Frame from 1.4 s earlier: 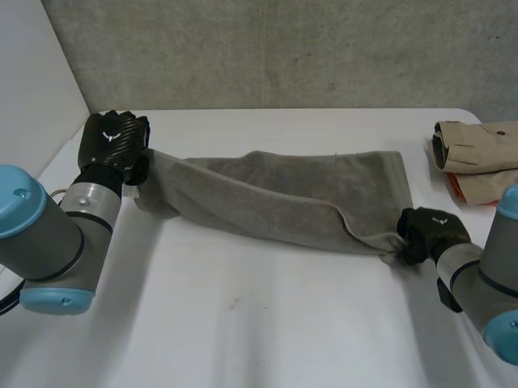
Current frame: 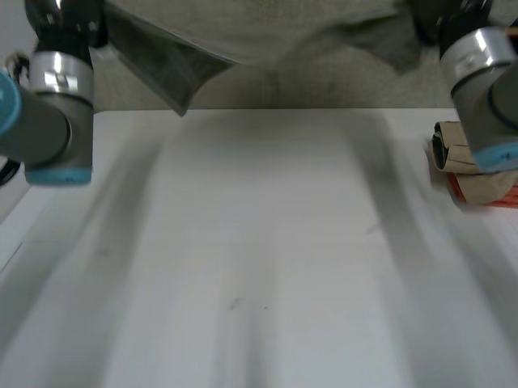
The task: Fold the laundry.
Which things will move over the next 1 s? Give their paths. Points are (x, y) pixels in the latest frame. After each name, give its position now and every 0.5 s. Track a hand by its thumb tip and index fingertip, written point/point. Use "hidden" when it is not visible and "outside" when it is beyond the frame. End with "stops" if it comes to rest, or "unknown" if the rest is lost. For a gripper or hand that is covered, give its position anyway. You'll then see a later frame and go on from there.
gray towel: (246, 40) (275, 183) (280, 190)
left robot hand: (105, 15)/(104, 7) (140, 171)/(140, 163) (138, 198)/(141, 190)
right robot hand: (413, 15)/(410, 3) (384, 217)/(377, 204) (414, 235)/(411, 226)

